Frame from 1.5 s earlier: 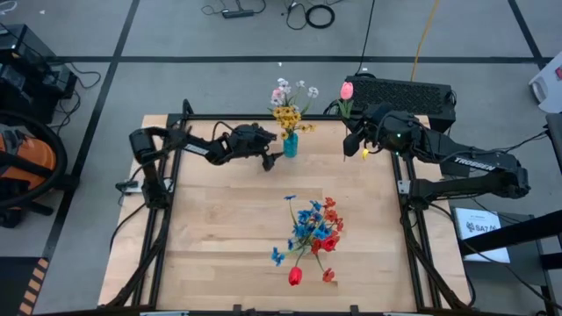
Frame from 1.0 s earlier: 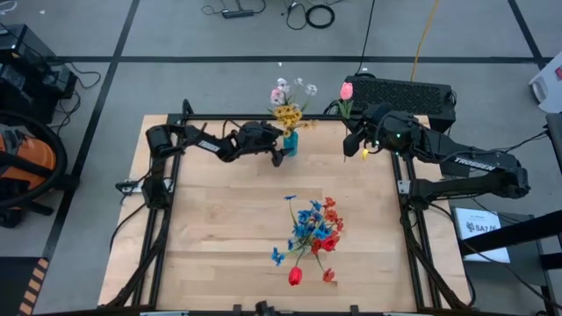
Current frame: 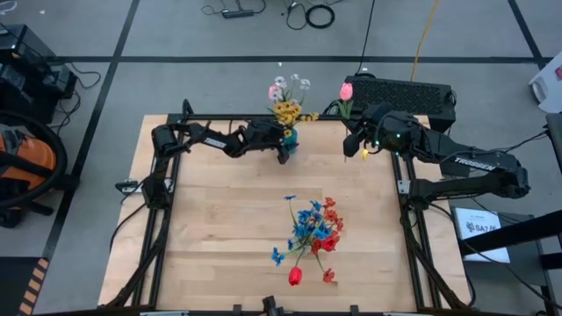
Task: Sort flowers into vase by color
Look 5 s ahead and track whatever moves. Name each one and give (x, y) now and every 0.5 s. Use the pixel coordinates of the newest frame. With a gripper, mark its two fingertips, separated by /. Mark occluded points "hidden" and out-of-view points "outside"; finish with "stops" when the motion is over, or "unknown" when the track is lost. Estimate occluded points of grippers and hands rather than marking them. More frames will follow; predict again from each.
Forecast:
teal vase: (290, 140) (289, 143) (289, 145) (289, 147) (289, 149) (290, 148) (289, 144) (288, 140) (280, 144) (276, 152) (276, 155)
pink tulip: (346, 109) (350, 105) (355, 102) (356, 101) (340, 108) (316, 115) (304, 113) (293, 110) (284, 115) (279, 127) (281, 133)
robot's left gripper: (293, 133)/(297, 144) (295, 131)/(298, 143) (293, 132)/(294, 145) (297, 138)/(297, 153) (296, 139)/(297, 154) (296, 140)/(298, 155) (298, 136)/(300, 152) (295, 130)/(299, 145) (286, 134)/(290, 147) (275, 143)/(281, 154) (277, 146)/(282, 158)
robot's right gripper: (342, 118)/(342, 118) (342, 121)/(343, 121) (333, 121)/(333, 121) (340, 105)/(340, 105) (328, 112)/(328, 112) (304, 121)/(304, 120) (291, 129)/(291, 129) (290, 132)/(290, 126) (320, 127)/(324, 115) (329, 127)/(333, 115) (326, 126)/(331, 114)

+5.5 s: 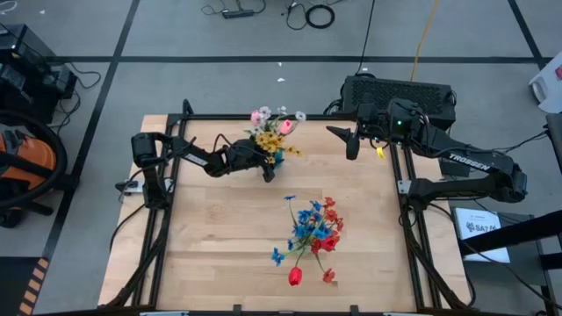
robot's left gripper: (278, 147)/(284, 159) (278, 147)/(284, 160) (279, 148)/(284, 161) (278, 147)/(285, 162) (273, 144)/(280, 162) (255, 156)/(262, 172) (242, 155)/(247, 173) (240, 183)/(235, 205) (227, 193)/(217, 214) (219, 194)/(207, 215) (220, 193)/(208, 213)
robot's right gripper: (326, 126)/(331, 114) (327, 127)/(331, 115) (327, 128)/(331, 116) (327, 129)/(331, 117) (327, 130)/(331, 118) (328, 130)/(332, 118) (338, 139)/(342, 127) (339, 170)/(342, 160) (337, 180)/(339, 170) (337, 180)/(339, 170) (337, 185)/(338, 174)

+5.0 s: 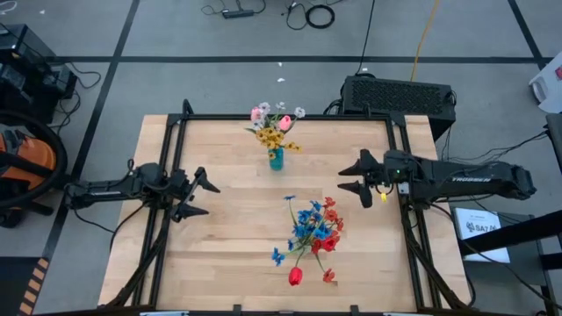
robot's left gripper: (220, 193)/(208, 213) (220, 192)/(209, 213) (220, 192)/(209, 213) (220, 192)/(209, 213) (220, 192)/(209, 213) (220, 192)/(209, 213) (220, 192)/(209, 213) (218, 163)/(222, 186) stops
robot's right gripper: (337, 185)/(338, 174) (348, 198)/(346, 187) (358, 195)/(355, 182) (351, 189)/(351, 176) stops

